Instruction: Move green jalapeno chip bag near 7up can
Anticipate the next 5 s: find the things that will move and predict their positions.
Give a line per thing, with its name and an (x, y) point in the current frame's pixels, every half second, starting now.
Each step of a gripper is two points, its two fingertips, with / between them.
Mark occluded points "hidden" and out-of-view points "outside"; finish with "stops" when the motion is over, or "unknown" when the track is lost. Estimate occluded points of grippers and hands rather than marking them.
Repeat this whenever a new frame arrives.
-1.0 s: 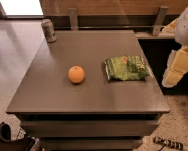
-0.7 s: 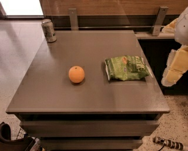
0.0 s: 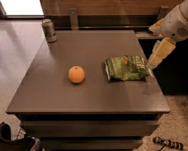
green jalapeno chip bag: (127, 68) (127, 68) (127, 68) (126, 69) (124, 69) (124, 69) (124, 69) (124, 64) (126, 51) (126, 32) (120, 19)
robot gripper with yellow fingers: (149, 67)/(150, 29) (137, 71)/(137, 39) (131, 75)/(131, 47) (126, 75)/(128, 51) (121, 75)/(124, 56) (118, 74)/(121, 60) (117, 74)/(121, 60) (118, 69)/(122, 56) (120, 55)/(124, 42) (119, 37)/(124, 24) (114, 23)/(119, 12)

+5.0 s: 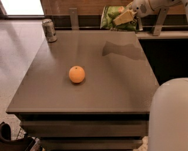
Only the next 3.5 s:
green jalapeno chip bag: (120, 19) (109, 20) (97, 26) (86, 31) (79, 34) (75, 35) (75, 35) (74, 36)
robot gripper with yellow fingers: (114, 23)/(119, 12) (103, 23)/(107, 14) (92, 29)/(95, 21) (81, 35)/(84, 26) (74, 37)/(77, 29) (70, 37)/(73, 29) (70, 38)/(73, 30) (69, 42)/(73, 29)

